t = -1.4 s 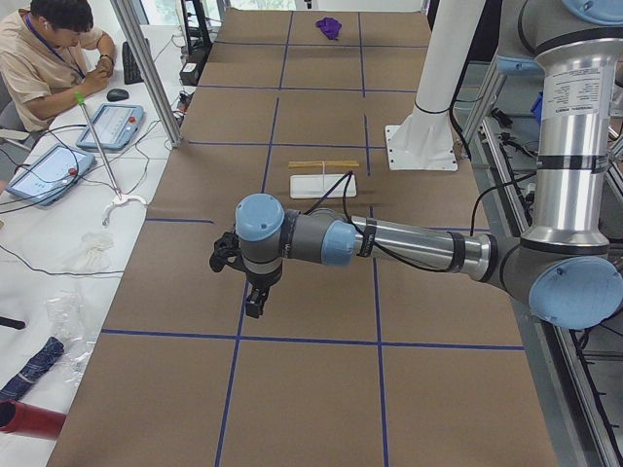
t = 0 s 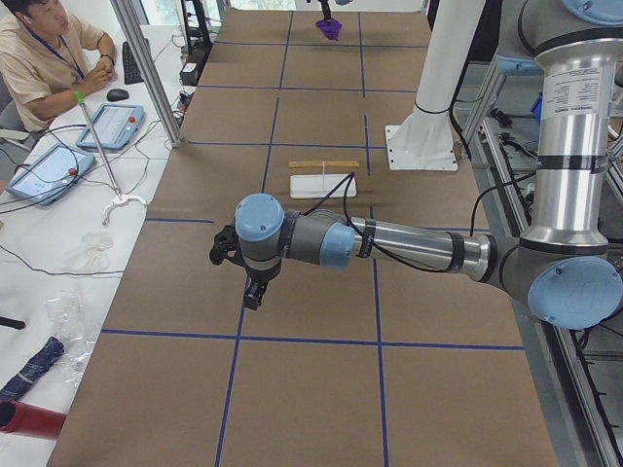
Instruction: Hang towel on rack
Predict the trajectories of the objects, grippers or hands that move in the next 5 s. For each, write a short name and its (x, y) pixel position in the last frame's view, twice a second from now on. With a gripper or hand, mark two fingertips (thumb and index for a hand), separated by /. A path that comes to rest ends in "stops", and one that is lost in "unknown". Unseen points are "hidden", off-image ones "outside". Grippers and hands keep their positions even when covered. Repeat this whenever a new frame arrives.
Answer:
purple towel: (329, 27) (329, 27) (329, 27) (326, 29) (322, 32) (316, 34) (312, 52) (308, 69) (311, 83) (320, 93) (324, 99)
robot's left gripper: (257, 303)/(272, 271) (257, 303)/(272, 271) (257, 302)/(272, 271) (257, 302)/(272, 270) (257, 302)/(272, 271) (257, 295)/(273, 263) (256, 269)/(268, 238) (265, 214)/(268, 184) (271, 182)/(271, 154) (280, 147)/(276, 122) (298, 123)/(292, 97)
robot's right gripper: (327, 23)/(324, 17) (329, 27)/(327, 21) (330, 29)/(328, 24) (330, 28)/(330, 27) (326, 26)/(326, 26) (315, 9)/(315, 8) (304, 7)/(304, 7) (300, 29)/(300, 29) (313, 52)/(313, 52) (322, 64)/(322, 64) (325, 71)/(325, 71)

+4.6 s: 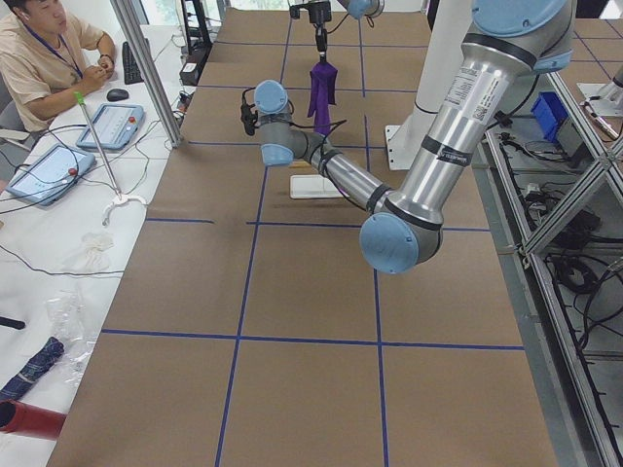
purple towel: (322, 95) (325, 100) (327, 105) (328, 106) (328, 106) (328, 112) hidden hidden hidden hidden (320, 173)
robot's left gripper: (285, 140)/(280, 114) (301, 119)/(294, 93) (310, 98)/(303, 75) (314, 89)/(308, 69) (315, 86)/(310, 72) (313, 80)/(313, 79) (313, 86)/(313, 85) (320, 124)/(320, 123) (318, 165)/(318, 165) (315, 183)/(315, 183) (312, 202)/(310, 193)
robot's right gripper: (323, 65)/(323, 65) (326, 72)/(326, 72) (328, 74)/(327, 74) (328, 75)/(328, 75) (328, 75)/(328, 75) (328, 74)/(328, 74) (326, 68)/(326, 69) (315, 54)/(316, 55) (309, 57)/(312, 56) (306, 60)/(308, 58) (304, 59)/(306, 56)

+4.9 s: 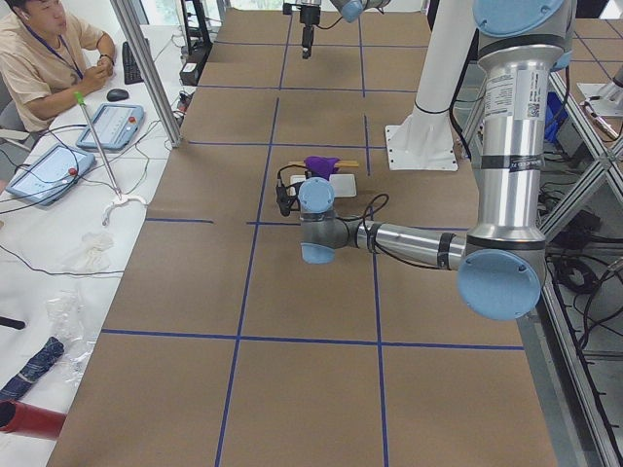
hand on the left: (101, 67)/(107, 70) (102, 67)/(108, 70) (102, 67)/(109, 70) (103, 67)/(110, 70) (103, 67)/(109, 70) (105, 68)/(111, 71) (105, 68)/(111, 71) (103, 67)/(109, 70) (103, 65)/(109, 69) (102, 64)/(109, 67) (88, 55)/(93, 56)
robot's left gripper: (313, 197)/(311, 191) (309, 221)/(304, 196) (298, 254)/(300, 225) (262, 305)/(277, 277) (244, 339)/(263, 311) (259, 333)/(277, 302) (274, 342)/(290, 310) (272, 340)/(289, 309) (272, 338)/(290, 307) (276, 330)/(290, 299) (279, 331)/(292, 299)
robot's right gripper: (304, 60)/(307, 57) (299, 53)/(302, 49) (295, 40)/(296, 33) (295, 24)/(293, 14) (296, 19)/(294, 9) (297, 17)/(294, 8) (300, 17)/(298, 8) (304, 18)/(302, 9) stops

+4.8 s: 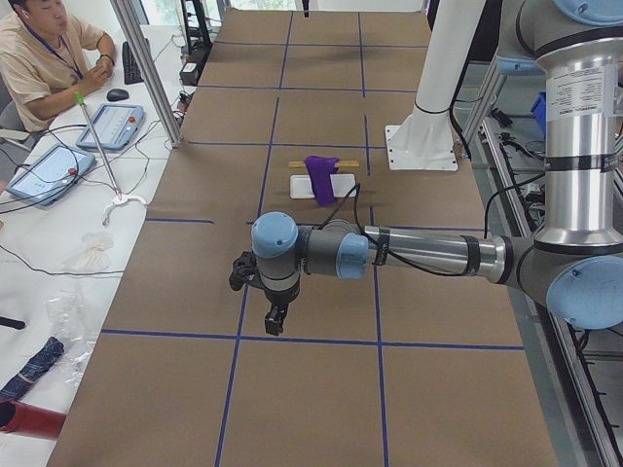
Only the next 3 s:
hand on the left: (102, 63)/(109, 66) (75, 48)/(76, 46) (47, 32)/(44, 26) (36, 25)/(30, 17) (60, 42)/(59, 39) (91, 62)/(96, 65) (96, 67)/(102, 70)

